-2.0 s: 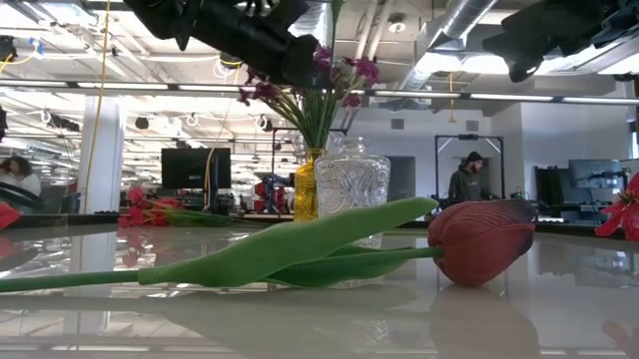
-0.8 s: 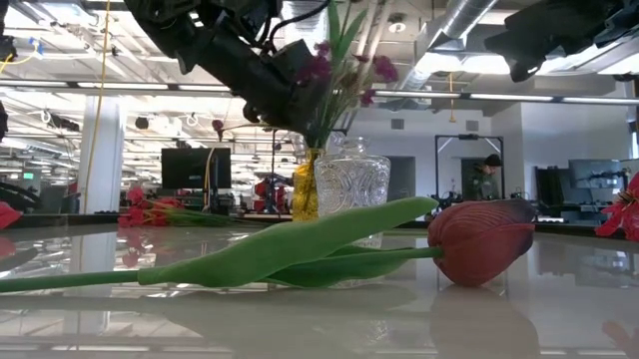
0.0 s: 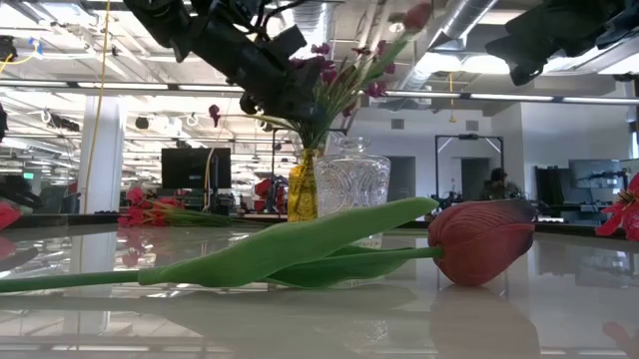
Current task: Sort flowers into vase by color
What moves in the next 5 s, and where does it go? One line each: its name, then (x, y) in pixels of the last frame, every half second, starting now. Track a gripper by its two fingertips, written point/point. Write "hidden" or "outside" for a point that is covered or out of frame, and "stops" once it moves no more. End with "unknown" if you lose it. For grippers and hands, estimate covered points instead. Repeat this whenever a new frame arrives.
dark red tulip: (363, 78) (365, 76) (361, 76) (344, 82) (344, 85) stops
dark red tulip: (324, 249) (324, 249) (324, 249) (324, 249) (324, 249) (324, 249) (324, 249) (324, 249) (329, 250) (297, 117) (287, 14)
robot's left gripper: (315, 120)/(325, 119) (331, 77)/(336, 70) outside outside outside (288, 66)/(269, 33) (223, 104)/(209, 66) (184, 245)/(166, 240) (114, 342)/outside (237, 145)/(237, 145) outside
robot's right gripper: (508, 29)/(488, 49) (432, 33)/(421, 45) (377, 62)/(377, 62) (323, 65)/(323, 65) (388, 79)/(387, 80) (519, 32)/(517, 34) (587, 79)/(584, 80) (548, 72)/(546, 73) (530, 81)/(528, 82) (530, 82)/(528, 83) (523, 88)/(521, 88)

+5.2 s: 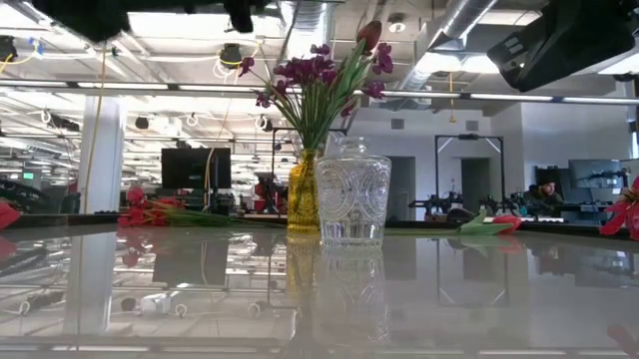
dark red tulip: (343, 88) (343, 88) (343, 88) (343, 88) (343, 88) (343, 88) (343, 89) (343, 94) (344, 96) (345, 96) (319, 97)
dark red tulip: (296, 5) (295, 12) (316, 22) (318, 37) (324, 33) (328, 33) (326, 49) (323, 71) (326, 87) (327, 88) (303, 87)
purple flower bunch: (312, 102) (312, 102) (312, 102) (312, 103) (312, 103) (313, 103) (312, 105) (309, 111) (308, 114) (308, 112) (281, 102)
yellow glass vase: (307, 190) (307, 190) (307, 190) (307, 190) (307, 190) (307, 190) (307, 190) (307, 190) (309, 190) (310, 190) (284, 190)
robot's left gripper: outside (291, 11)/(291, 11) (316, 37)/(316, 37) (318, 51)/(318, 51) (325, 53)/(325, 53) (329, 42)/(329, 42) (323, 61)/(323, 61) (317, 91)/(317, 91) (319, 119)/(319, 119) (318, 116)/(321, 112) (293, 73)/(296, 58)
robot's right gripper: (523, 87)/(521, 88) (505, 93)/(503, 93) (481, 104)/(480, 105) (489, 104)/(488, 104) (491, 105)/(489, 106) (492, 105)/(490, 105) (495, 104)/(493, 104) (492, 101)/(491, 102) (490, 99)/(489, 99) (495, 103)/(494, 104) (505, 110)/(504, 111)

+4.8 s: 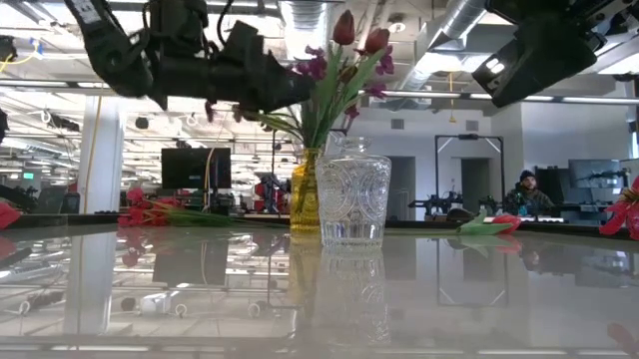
dark red tulip: (345, 95) (279, 100) stops
dark red tulip: (329, 86) (266, 88) (271, 89) (264, 87) (259, 85) stops
purple flower bunch: (309, 108) (241, 94) (246, 101) (243, 99) (238, 98) (237, 100) (238, 102) stops
yellow glass vase: (310, 190) (246, 190) stops
robot's left gripper: (309, 95)/(314, 86) (273, 19)/outside (277, 85)/(279, 70) (279, 67)/(276, 61) (261, 48)/(259, 40) (243, 51)/(241, 49) (226, 77)/(226, 77) (222, 94)/(222, 94) outside outside outside
robot's right gripper: (499, 103)/(497, 104) (509, 114)/(508, 115) (509, 114)/(507, 115) (508, 114)/(507, 115) (508, 114)/(507, 115) (508, 114)/(507, 115) (503, 108)/(501, 109) (501, 106)/(500, 107) (501, 106)/(500, 107) (502, 107)/(500, 108) (521, 127)/(519, 128)

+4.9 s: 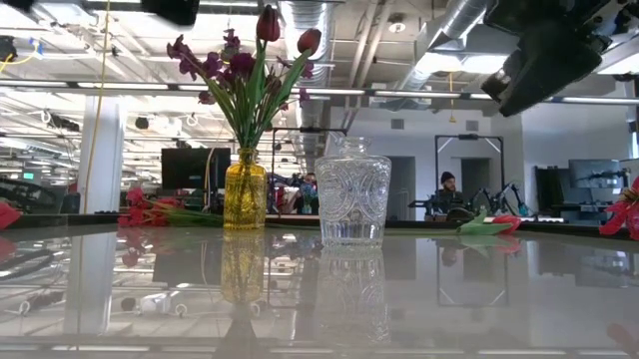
long-stemmed red lily bunch: (623, 209) (624, 210) (625, 212) (626, 212) hidden hidden (391, 49) (374, 55) (370, 62) stops
robot's left gripper: outside outside (301, 20)/(296, 14) (298, 31)/(285, 20) (295, 28)/(282, 17) (295, 31)/(282, 20) (295, 36)/(282, 26) (293, 48)/(279, 39) (293, 49)/(279, 40) (290, 62)/(276, 53) (290, 68)/(277, 60)
robot's right gripper: (507, 113)/(505, 114) outside outside outside outside outside (389, 1)/(388, 2) (363, 43)/(362, 44) (364, 101)/(355, 113) (461, 137)/(431, 145) (487, 48)/(462, 64)

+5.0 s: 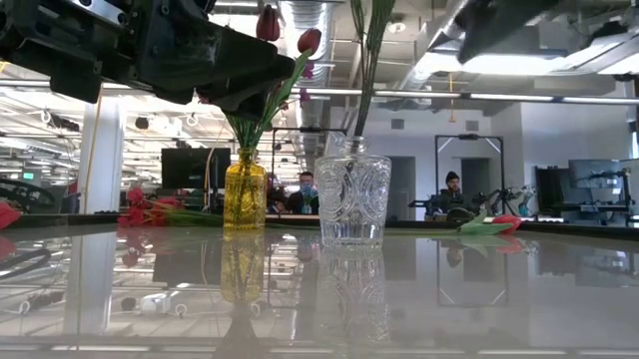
robot's left gripper: (290, 68)/(277, 60) (290, 82)/(280, 69) (296, 87)/(288, 74) (294, 96)/(284, 88) (293, 101)/(283, 93) (292, 101)/(283, 92) (291, 90)/(281, 80) outside (223, 58)/(227, 57) (196, 163)/(200, 164) (197, 187)/(195, 187)
robot's right gripper: (487, 48)/(462, 64) (390, 115)/(389, 124) (337, 195)/(340, 200) (315, 220)/(323, 218) (326, 234)/(332, 228) (314, 218)/(320, 217) (325, 221)/(328, 220) (332, 172)/(336, 173) (332, 180)/(334, 181) stops

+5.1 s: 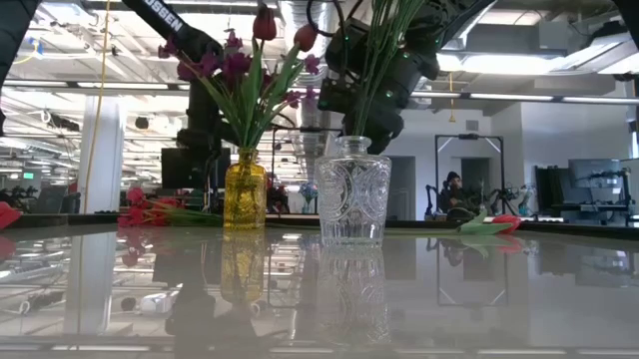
dark red tulip: (253, 84) (255, 84) (265, 85) stops
bunch of small red flowers: (172, 211) (172, 211) (162, 210) (141, 143) (120, 80) hidden hidden hidden hidden hidden hidden
robot's left gripper: (200, 187)/(197, 187) (205, 213)/(198, 215) (184, 223)/(183, 223) (177, 148)/(177, 148) (156, 56)/(156, 56) outside outside outside outside outside outside
robot's right gripper: (334, 182)/(331, 184) (342, 186)/(338, 188) (394, 203)/(386, 205) (410, 198)/(401, 196) (436, 96)/(433, 93) (441, 13)/(441, 11) outside outside outside outside outside

